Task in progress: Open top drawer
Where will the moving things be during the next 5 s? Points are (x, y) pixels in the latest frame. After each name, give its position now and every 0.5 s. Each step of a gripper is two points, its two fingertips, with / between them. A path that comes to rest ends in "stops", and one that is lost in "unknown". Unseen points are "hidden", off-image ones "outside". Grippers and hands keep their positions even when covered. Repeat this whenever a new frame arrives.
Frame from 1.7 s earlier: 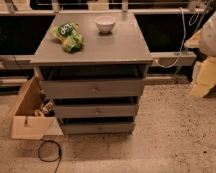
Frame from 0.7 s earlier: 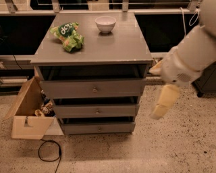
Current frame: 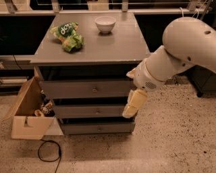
robot gripper: (126, 116)/(127, 75) (120, 114)/(120, 75) (115, 113)/(113, 76) (109, 110)/(106, 75) (107, 108)/(104, 74) (110, 106)/(108, 74) (114, 103)/(113, 74) (118, 100)/(117, 76) (121, 98)/(120, 82) (123, 94)/(122, 87) (124, 94)/(124, 90)

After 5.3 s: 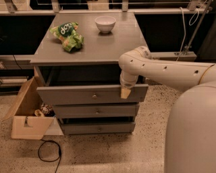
grey top drawer: (92, 84) (92, 84) (92, 84) (92, 84) (92, 84) (92, 85) (92, 87) (92, 89) stops
robot gripper: (124, 98)/(123, 86) (125, 104)/(123, 79) (127, 106)/(124, 75) (129, 107)/(124, 79) (129, 107)/(125, 85) (128, 101)/(126, 91) (128, 98)/(127, 94) (130, 101)/(128, 97) (130, 101)/(128, 97) (131, 103)/(128, 95) (133, 108)/(127, 91)

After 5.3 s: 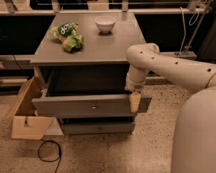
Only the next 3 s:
grey top drawer: (92, 90) (92, 91) (92, 93) (92, 95) (92, 99) stops
robot gripper: (134, 111)/(127, 89) (135, 113)/(129, 94) (137, 116)/(131, 99) (138, 118)/(134, 105) (139, 119)/(137, 114) (140, 119)/(137, 113) (143, 121)/(136, 100)

